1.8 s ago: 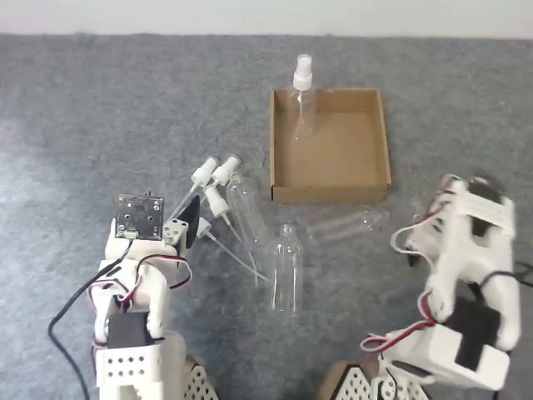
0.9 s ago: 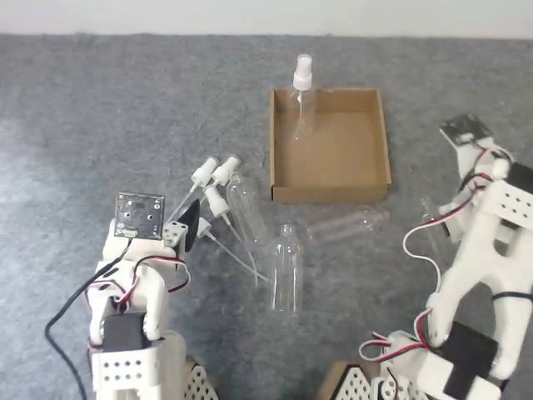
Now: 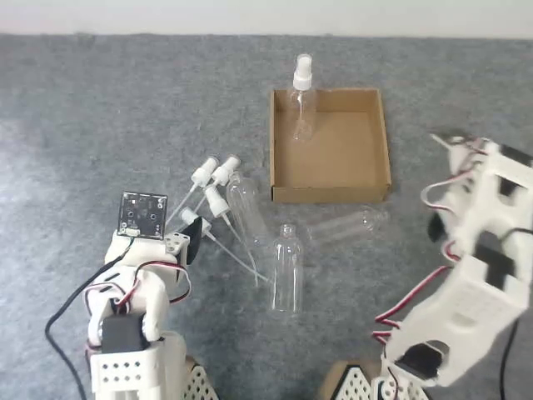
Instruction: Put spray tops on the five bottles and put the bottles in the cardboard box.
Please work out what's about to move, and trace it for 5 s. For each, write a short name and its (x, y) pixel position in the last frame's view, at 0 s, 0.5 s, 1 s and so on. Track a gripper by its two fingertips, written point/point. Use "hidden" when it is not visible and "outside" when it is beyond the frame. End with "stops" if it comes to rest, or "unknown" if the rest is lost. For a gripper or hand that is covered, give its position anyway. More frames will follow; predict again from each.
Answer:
left gripper: (152, 212)/(201, 217) (153, 214)/(202, 218) (153, 214)/(202, 218) (153, 214)/(202, 218) (153, 214)/(202, 218) (167, 218)/(212, 226) (157, 213)/(202, 220) (158, 206)/(203, 204) (165, 215)/(204, 207) (171, 221)/(206, 209) (177, 225)/(208, 210)
right gripper: (433, 238)/(468, 217) (478, 267)/(511, 245) (473, 258)/(507, 237) (473, 254)/(505, 234) (471, 257)/(503, 236) (457, 250)/(488, 233) (425, 275)/(454, 256) (400, 299)/(429, 277) (392, 297)/(421, 276) stops

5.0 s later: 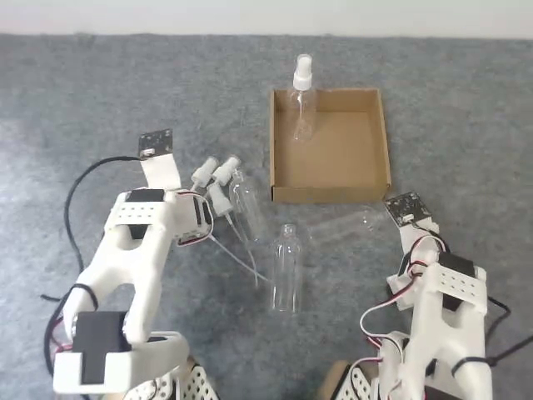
white spray top with tube: (217, 238) (192, 254) (192, 262) (194, 262) (182, 225) (130, 177) (143, 174) (156, 171) (153, 175) (148, 185) (156, 199)
left gripper: (177, 225)/(208, 210) (182, 223)/(197, 216) (190, 228)/(207, 228) (204, 231)/(221, 235) (188, 182)/(206, 186) (102, 148)/(125, 140) (111, 148)/(133, 140) (120, 148)/(142, 140) (120, 151)/(141, 144) (123, 162)/(143, 156) (139, 182)/(156, 176)
right gripper: (390, 296)/(420, 275) (390, 296)/(420, 275) (390, 296)/(420, 275) (391, 294)/(421, 273) (398, 248)/(429, 227) (252, 223)/(282, 200) (236, 238)/(260, 210) (220, 252)/(238, 221) (301, 235)/(324, 210) (426, 233)/(458, 216) (481, 267)/(513, 251)

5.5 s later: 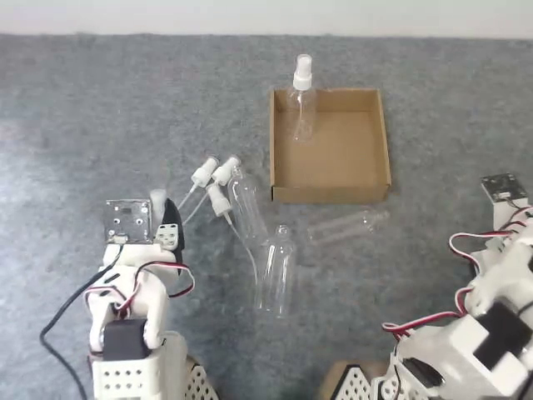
white spray top with tube: (164, 218) (164, 218) (164, 218) (164, 219) (165, 220) (165, 220) (165, 220) (165, 220) (165, 220) (162, 215) (147, 189)
left gripper: (152, 200)/(168, 198) (152, 200)/(168, 198) (152, 200)/(168, 198) (153, 200)/(168, 198) (153, 202)/(169, 199) (153, 202)/(169, 199) (153, 202)/(169, 199) (153, 202)/(169, 199) (153, 202)/(169, 199) (149, 196)/(166, 193) (129, 165)/(150, 162)
right gripper: (476, 271)/(507, 252) (486, 258)/(517, 239) (488, 271)/(516, 249) (488, 282)/(514, 258) (486, 283)/(511, 258) (485, 276)/(508, 251) (472, 249)/(503, 236) (469, 246)/(500, 232) (469, 249)/(498, 230) (442, 244)/(470, 221) (311, 205)/(340, 183)

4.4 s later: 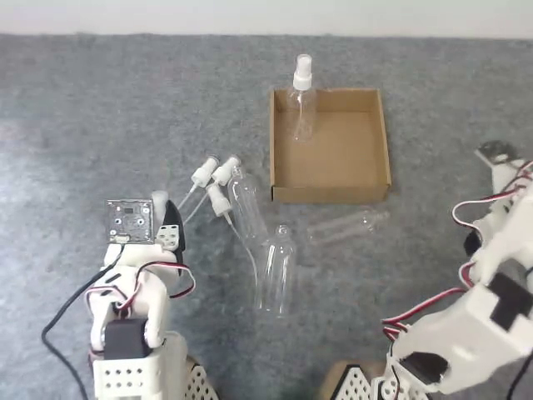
clear plastic bottle: hidden hidden hidden hidden (238, 248) (238, 248) (238, 248) (239, 246) (247, 238) (258, 230) (266, 226)
white spray top with tube: (165, 220) (150, 194) (147, 174) (161, 164) (175, 154) (174, 149) (172, 146) (193, 167) (222, 190) (245, 203) (253, 205)
left gripper: (153, 202)/(169, 199) (133, 171)/(153, 168) (125, 147)/(148, 144) (136, 135)/(157, 129) (146, 122)/(166, 114) (141, 115)/(161, 106) (137, 110)/(158, 101) (165, 132)/(185, 126) (198, 156)/(218, 153) (223, 173)/(242, 173) (231, 180)/(251, 181)
right gripper: (468, 252)/(496, 229) (337, 213)/(366, 191) (252, 200)/(280, 175) (235, 225)/(259, 195) (218, 250)/(238, 215) (215, 255)/(234, 219) (215, 255)/(234, 219) (218, 253)/(238, 218) (225, 248)/(245, 212) (235, 240)/(255, 207) (243, 232)/(264, 203)

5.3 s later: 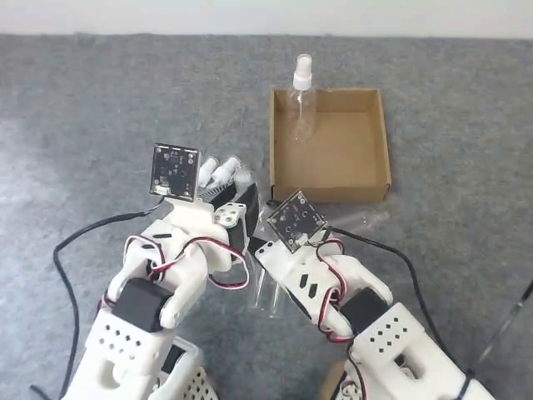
clear plastic bottle: (270, 226) (272, 224) (274, 222) (276, 220) (290, 203) (312, 171) (280, 154) (256, 186) (281, 185) (328, 148) (375, 111)
white spray top with tube: (256, 205) (258, 204) (260, 203) (261, 202) (277, 179) (301, 140) (269, 121) (248, 155) (281, 156) (329, 119) (378, 82)
left gripper: (235, 182)/(255, 182) (236, 182)/(256, 182) (237, 182)/(256, 182) (237, 182)/(257, 182) (204, 179)/(235, 181) (195, 183)/(231, 185) (225, 188)/(278, 213) (225, 189)/(279, 214) (225, 186)/(278, 210) stops
right gripper: (247, 230)/(268, 201) (247, 225)/(269, 196) (248, 221)/(269, 190) (248, 216)/(270, 185) (260, 191)/(290, 167) (279, 152)/(320, 131) (248, 137)/(285, 120) (225, 169)/(263, 149) (253, 164)/(294, 146) (304, 126)/(343, 116) (355, 88)/(392, 86)

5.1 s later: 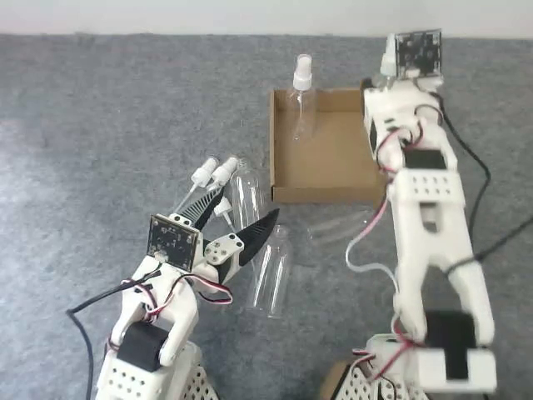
clear plastic bottle: (385, 103) (368, 99) (358, 103) (355, 104) (355, 105) hidden hidden hidden hidden (360, 108) (360, 108)
white spray top with tube: (387, 75) (371, 72) (360, 78) (357, 79) (357, 79) hidden hidden hidden hidden (361, 88) (361, 88)
right gripper: (366, 80)/(402, 80) (351, 73)/(386, 73) (340, 80)/(375, 79) (337, 81)/(372, 79) (337, 80)/(374, 79) (339, 80)/(382, 80) (342, 80)/(392, 81) (343, 75)/(395, 76) (347, 52)/(401, 54) (354, 29)/(414, 30) (360, 17)/(429, 17)

